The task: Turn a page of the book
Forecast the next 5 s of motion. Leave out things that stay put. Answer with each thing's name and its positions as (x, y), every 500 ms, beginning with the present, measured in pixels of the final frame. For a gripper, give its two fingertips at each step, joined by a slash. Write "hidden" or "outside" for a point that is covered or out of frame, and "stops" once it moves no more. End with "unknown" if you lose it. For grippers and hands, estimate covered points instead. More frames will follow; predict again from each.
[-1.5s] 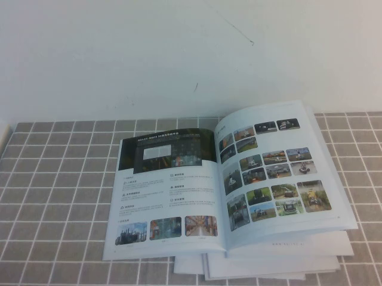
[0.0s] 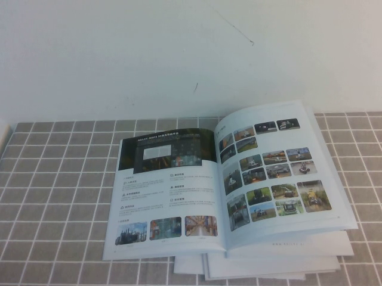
robot's left gripper: outside outside outside outside outside outside outside (79, 187)/(79, 187) (150, 178)/(150, 178) (163, 213)/(163, 213) (167, 218)/(167, 218)
robot's right gripper: outside outside outside outside outside outside outside outside (335, 164)/(335, 164) (310, 165)/(321, 165) (309, 171)/(324, 171)

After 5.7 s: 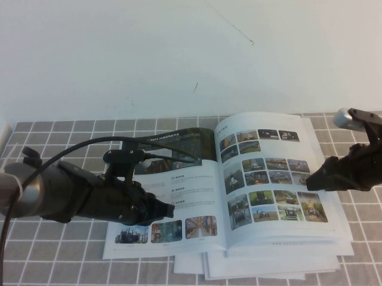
book page with photo grid and blank back: (276, 177) (275, 175) (272, 170) (266, 160) (262, 157) (252, 152) (239, 147) (235, 148) (228, 149) (215, 155) (195, 170)
robot's left gripper: (167, 218)/(167, 218) (167, 218)/(167, 218) (167, 217)/(167, 217) (167, 217)/(167, 217) (167, 218)/(167, 218) (166, 217)/(166, 217) (170, 193)/(170, 193) (207, 229)/(207, 229) (269, 224)/(269, 224) (290, 192)/(290, 192) (224, 199)/(224, 199)
robot's right gripper: (308, 186)/(323, 186) (310, 187)/(325, 187) (305, 179)/(319, 181) (287, 134)/(295, 139) (292, 126)/(300, 130) (246, 130)/(254, 134) (232, 117)/(240, 121) (232, 116)/(240, 120) (229, 108)/(236, 114) (229, 109)/(235, 114) (249, 152)/(257, 150)

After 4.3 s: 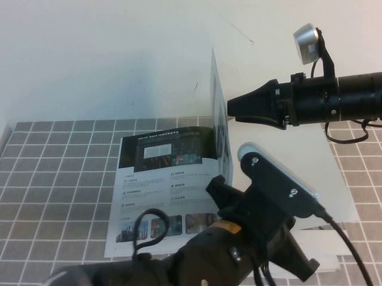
book page with photo grid and blank back: (223, 149) (203, 164) (184, 178) (168, 190) stops
robot's left gripper: (292, 201)/(292, 201) (260, 200)/(260, 200) (211, 190)/(211, 190) (189, 182)/(189, 182) (187, 203)/(187, 203) (191, 172)/(191, 172) (176, 154)/(176, 154) (45, 190)/(45, 190) (29, 267)/(29, 267) (29, 270)/(29, 270) (28, 270)/(28, 270)
robot's right gripper: (229, 108)/(235, 114) (231, 119)/(238, 121) (261, 177)/(261, 177) (277, 203)/(277, 203) (277, 215)/(277, 215) (282, 183)/(282, 183) (365, 116)/(365, 116) outside outside outside outside

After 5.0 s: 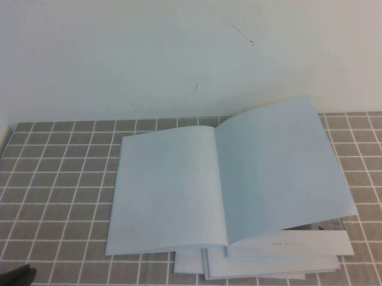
robot's left gripper: (28, 270)/(28, 270) outside outside outside stops

